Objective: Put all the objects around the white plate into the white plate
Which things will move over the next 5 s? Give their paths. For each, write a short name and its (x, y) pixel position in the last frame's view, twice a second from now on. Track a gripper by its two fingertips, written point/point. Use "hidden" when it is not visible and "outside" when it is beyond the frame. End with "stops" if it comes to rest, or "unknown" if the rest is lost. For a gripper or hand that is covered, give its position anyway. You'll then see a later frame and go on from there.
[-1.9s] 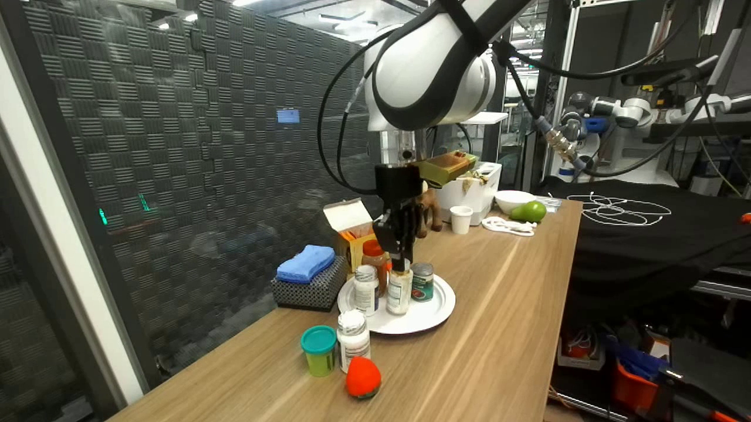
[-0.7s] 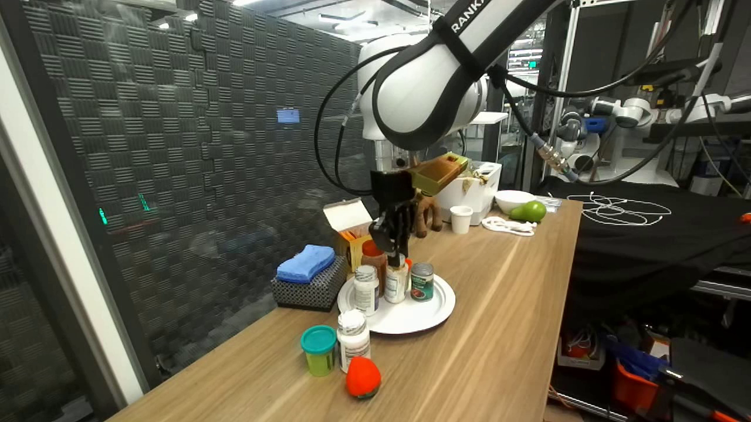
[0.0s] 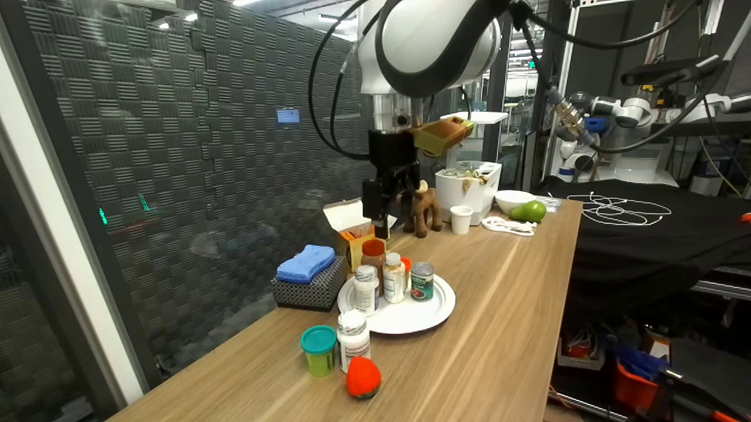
wide white pill bottle: (353, 341) (353, 341) (353, 341) (353, 341) (353, 341) (353, 342) (361, 332) (379, 310) (397, 288) (407, 281) (414, 285)
gripper: (406, 217)/(384, 238) (395, 217)/(373, 239) (384, 264)/(364, 296) (376, 291)/(356, 326) (368, 303)/(348, 339) (361, 315)/(347, 340) (355, 313)/(345, 330) (366, 282)/(355, 296) (398, 258)/(387, 268) (419, 262)/(408, 272) (425, 266)/(415, 276)

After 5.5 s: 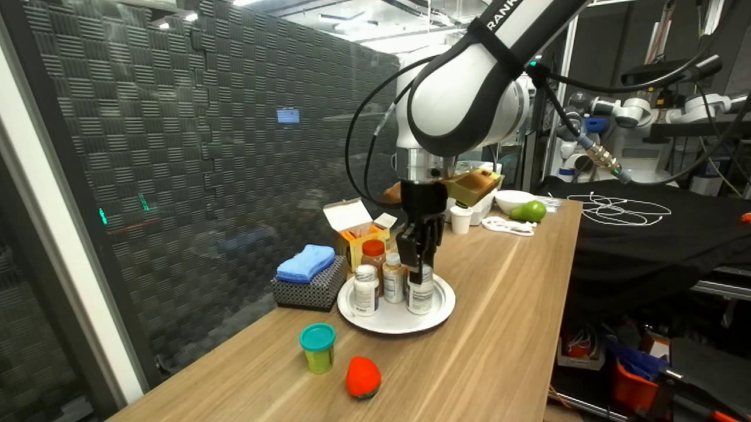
gripper: (427, 272)/(417, 282) (433, 256)/(416, 272) (434, 218)/(411, 232) (440, 204)/(416, 217) (440, 208)/(417, 221) (439, 210)/(412, 225) (391, 226)/(353, 254) (344, 241)/(300, 272) (324, 283)/(286, 317) (321, 307)/(283, 343) (325, 321)/(287, 361)

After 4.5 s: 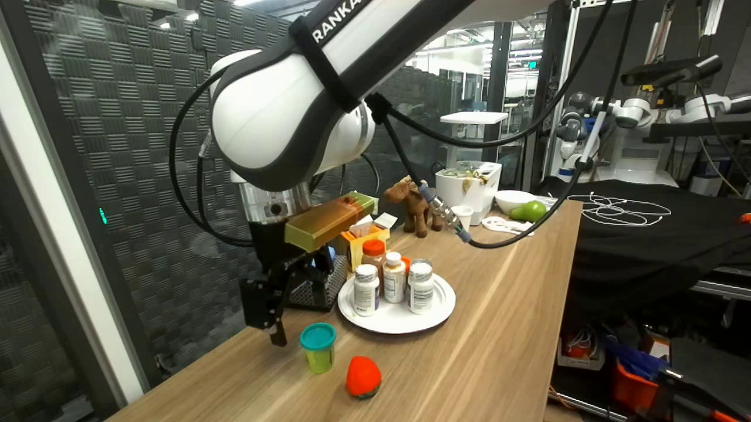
green tub with teal lid: (318, 348) (318, 348) (318, 348) (317, 348) (326, 343) (350, 339) (366, 330) (385, 313) (399, 303) (409, 298) (414, 296)
gripper: (321, 306)/(283, 342) (324, 320)/(286, 360) (333, 326)/(294, 366) (329, 338)/(305, 362) (336, 332)/(311, 353) (364, 336)/(339, 356) (378, 327)/(352, 340) (397, 310)/(372, 319) (408, 301)/(384, 308) (426, 297)/(403, 302) (427, 297)/(402, 302)

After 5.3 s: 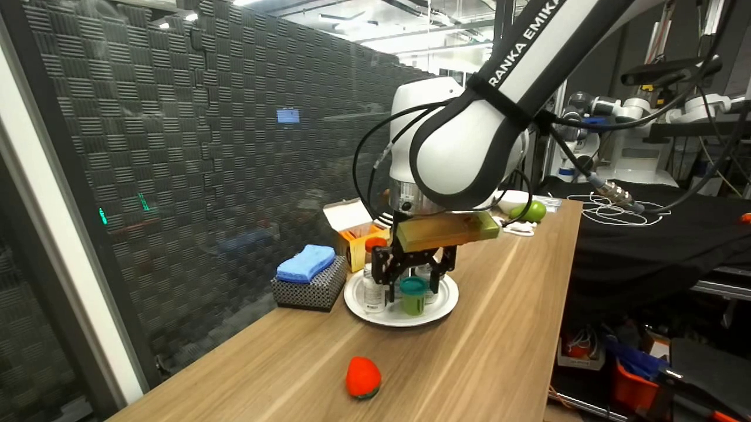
red toy strawberry: (363, 377) (363, 377) (363, 377) (363, 377) (363, 377) (363, 377) (364, 377) (363, 376) (377, 338) (391, 295) (391, 291)
gripper: (431, 292)/(393, 300) (425, 286)/(374, 298) (392, 299)/(339, 319) (365, 325)/(314, 352) (374, 342)/(325, 378) (376, 350)/(331, 390) (374, 362)/(343, 392) (373, 374)/(348, 398) (384, 331)/(356, 346) (406, 287)/(381, 297) (401, 281)/(374, 290)

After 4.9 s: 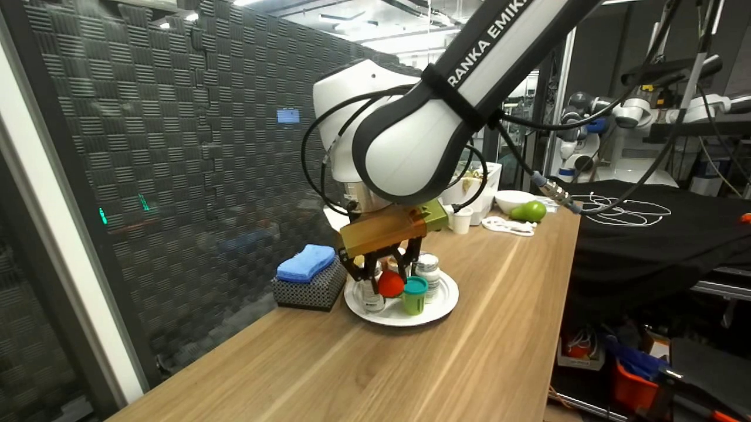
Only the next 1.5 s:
red toy strawberry: (391, 285) (391, 305) stops
gripper: (402, 281)/(377, 290) (405, 272)/(362, 289) (406, 264)/(360, 284) (424, 221)/(380, 245)

